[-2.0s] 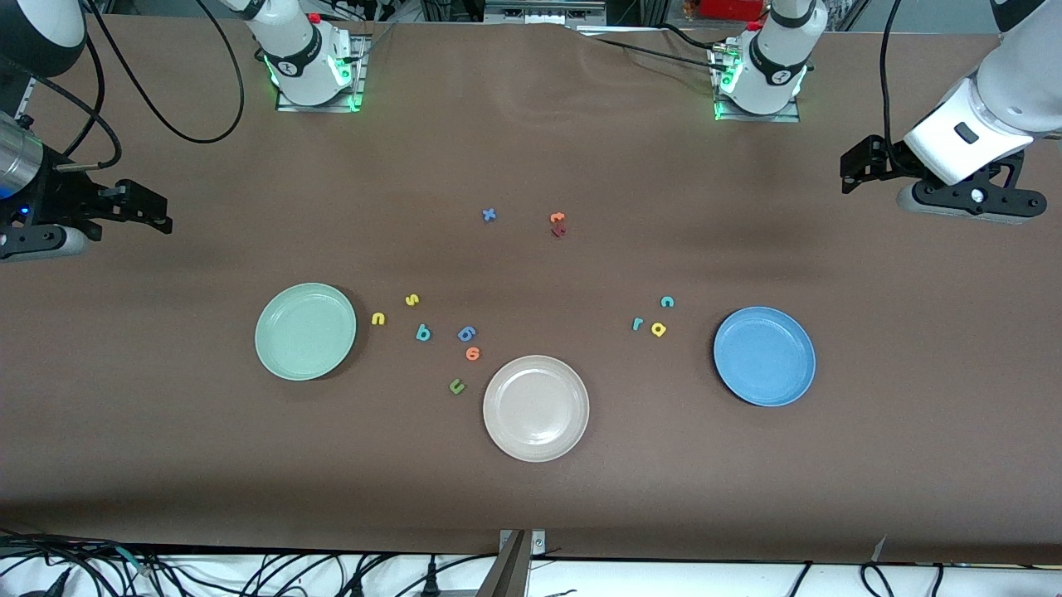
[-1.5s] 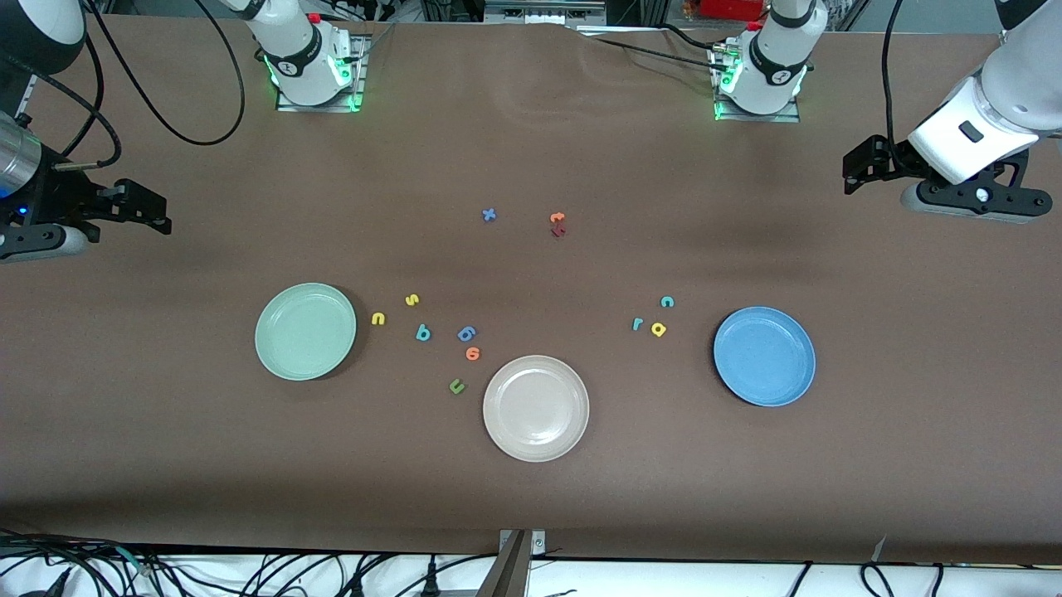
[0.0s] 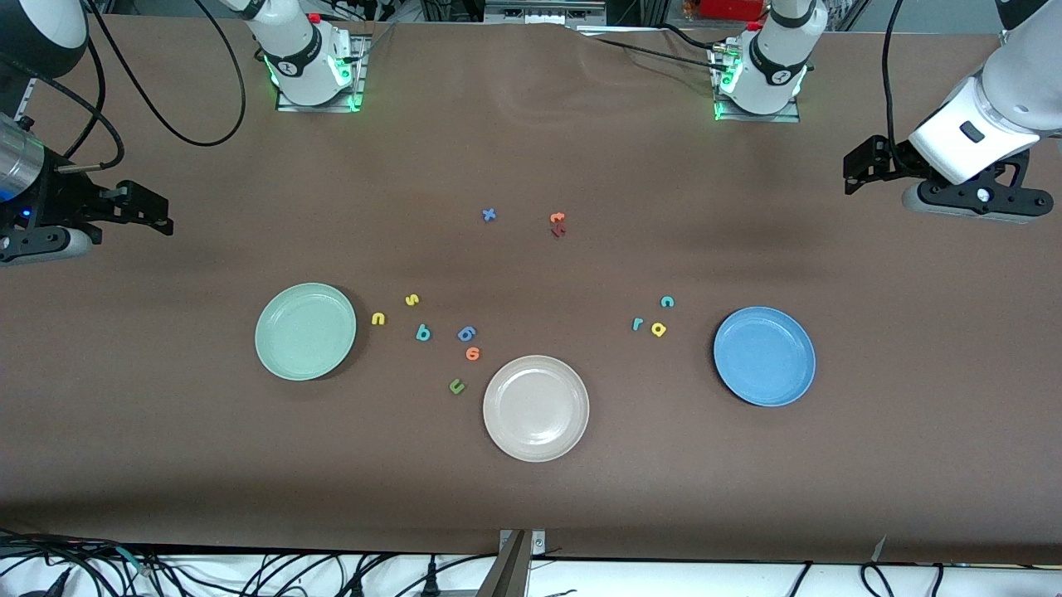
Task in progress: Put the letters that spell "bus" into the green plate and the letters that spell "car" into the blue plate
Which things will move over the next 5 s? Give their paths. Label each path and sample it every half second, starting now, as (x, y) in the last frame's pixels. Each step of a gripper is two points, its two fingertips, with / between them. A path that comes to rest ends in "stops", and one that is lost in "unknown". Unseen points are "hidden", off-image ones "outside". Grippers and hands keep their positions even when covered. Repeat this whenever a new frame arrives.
robot's left gripper: (849, 187)/(917, 195) (849, 187)/(917, 195) (849, 187)/(917, 195) (849, 187)/(917, 195) (849, 187)/(917, 195) (849, 187)/(917, 195) (849, 187)/(917, 195) (849, 187)/(917, 195) (829, 197)/(893, 207) (735, 235)/(790, 251) (693, 291)/(740, 305)
robot's right gripper: (105, 238)/(169, 230) (105, 238)/(169, 230) (105, 238)/(169, 230) (105, 238)/(169, 230) (105, 238)/(169, 230) (105, 238)/(169, 230) (105, 238)/(169, 230) (106, 238)/(170, 229) (113, 238)/(178, 229) (118, 239)/(182, 229) (171, 275)/(231, 262)

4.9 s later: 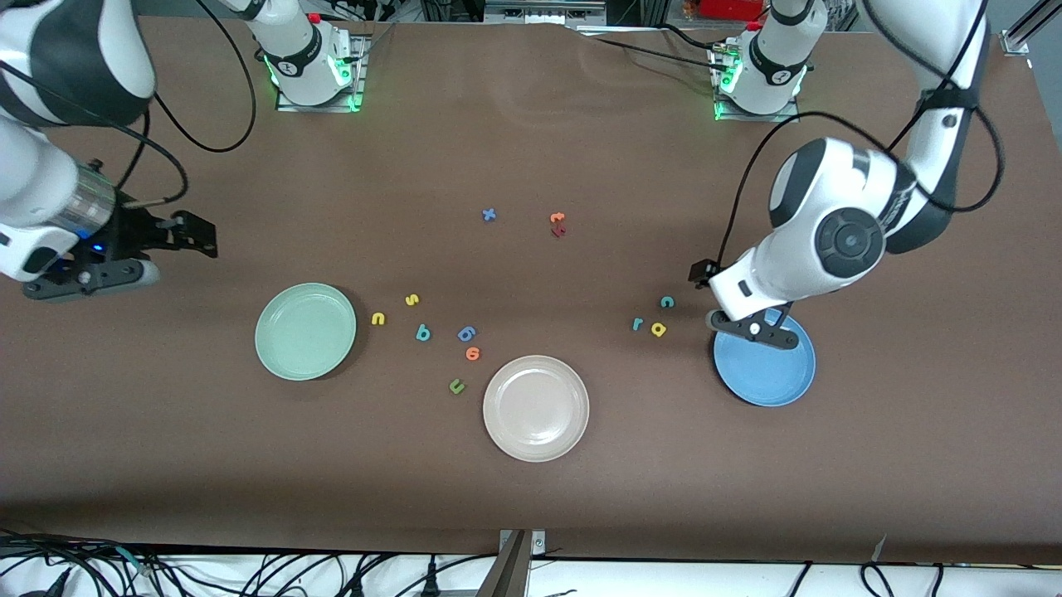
teal letter c: (667, 302) hidden hidden hidden hidden hidden hidden hidden hidden (743, 333) (743, 333)
robot's left gripper: (699, 283)/(748, 298) (668, 304)/(705, 316) (644, 294)/(677, 304) (650, 296)/(674, 303) (657, 301)/(670, 304) (710, 313)/(723, 317) (738, 324)/(756, 329) (707, 324)/(748, 339) (659, 322)/(700, 340) (645, 318)/(681, 336) (649, 320)/(678, 335)
robot's right gripper: (154, 264)/(214, 253) (253, 280)/(307, 275) (324, 288)/(358, 289) (349, 304)/(371, 304) (362, 313)/(379, 314) (370, 319)/(387, 320) (368, 320)/(390, 320) (369, 320)/(391, 321) (373, 322)/(388, 323) (373, 328)/(384, 328) (345, 334)/(357, 333)

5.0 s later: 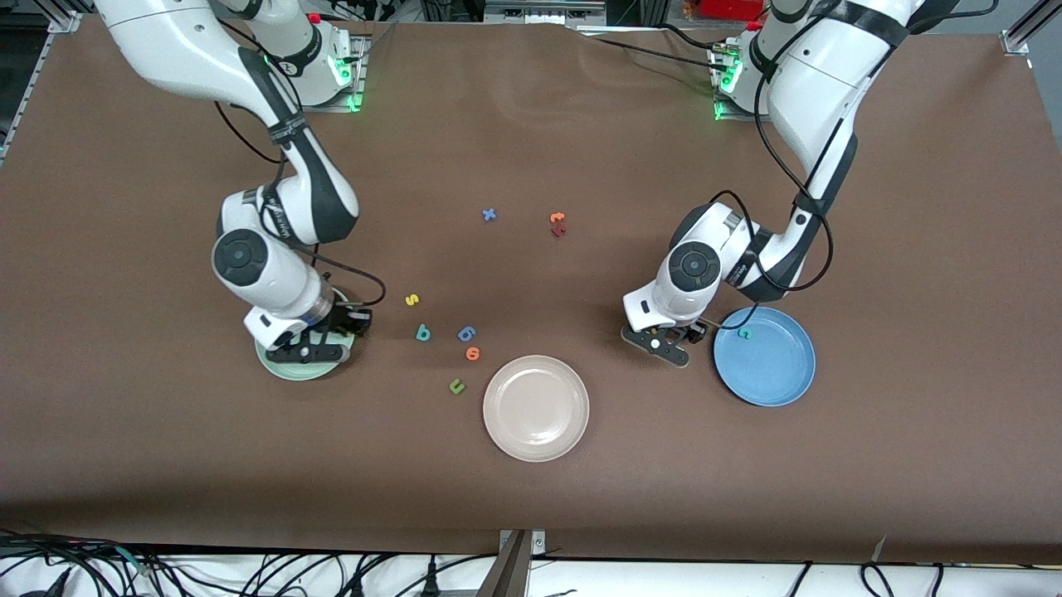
robot's left gripper: (648, 320)/(678, 335) (650, 321)/(675, 334) (658, 327)/(670, 333) (706, 333)/(720, 339) (747, 340)/(771, 354) (687, 328)/(731, 345) (629, 317)/(672, 318) (617, 318)/(651, 314) (623, 319)/(639, 316) (637, 320)/(641, 320) (693, 324)/(698, 323)
robot's right gripper: (348, 333)/(360, 332) (294, 342)/(306, 341) (282, 342)/(316, 337) (320, 331)/(364, 334) (379, 323)/(420, 329) (393, 337)/(425, 342) (401, 340)/(431, 346) (406, 339)/(436, 344) (413, 341)/(432, 344) stops

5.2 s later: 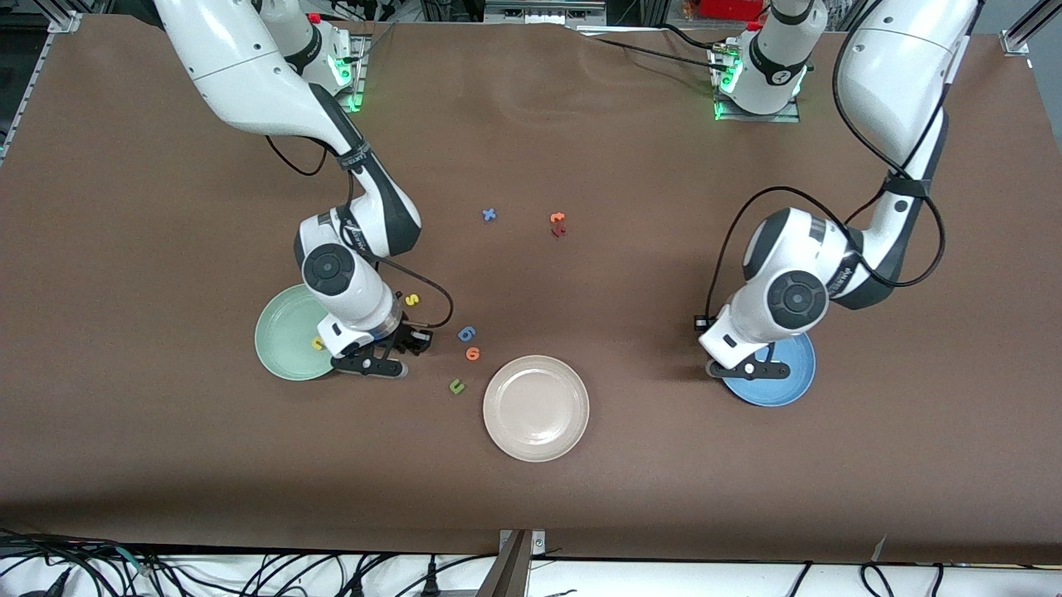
yellow letter s: (412, 300) (412, 300) (412, 300) (412, 300) (412, 300) hidden (412, 300) hidden hidden hidden (309, 325)
robot's left gripper: (716, 328)/(721, 329) (730, 335)/(740, 337) (720, 337)/(761, 344) (753, 283)/(810, 293) (830, 186)/(899, 191) (852, 194)/(919, 199) (857, 196)/(925, 201) (855, 196)/(922, 201) stops
robot's right gripper: (404, 350)/(416, 351) (352, 356)/(364, 356) (298, 360)/(320, 358) (320, 349)/(364, 349) (379, 325)/(420, 334) (392, 301)/(434, 298) (394, 301)/(432, 290) (407, 300)/(419, 296) (389, 305)/(401, 301) (318, 323)/(331, 319) (298, 327)/(315, 322)

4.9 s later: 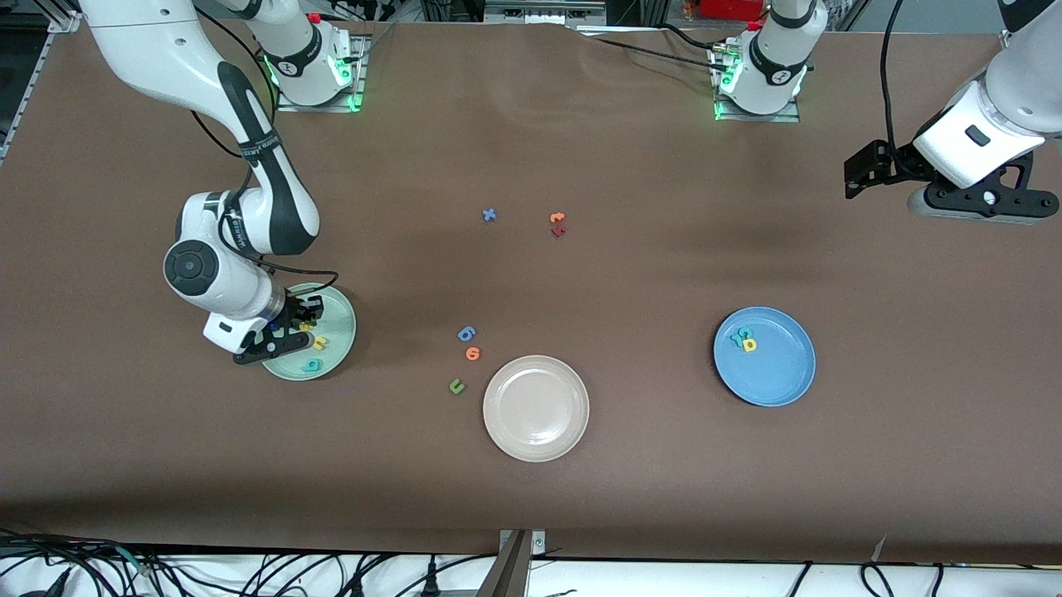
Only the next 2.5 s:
robot's right gripper: (299, 326)/(312, 322) (273, 334)/(316, 322) (177, 288)/(233, 277) (78, 241)/(148, 232) (81, 219)/(152, 210) (98, 221)/(167, 212)

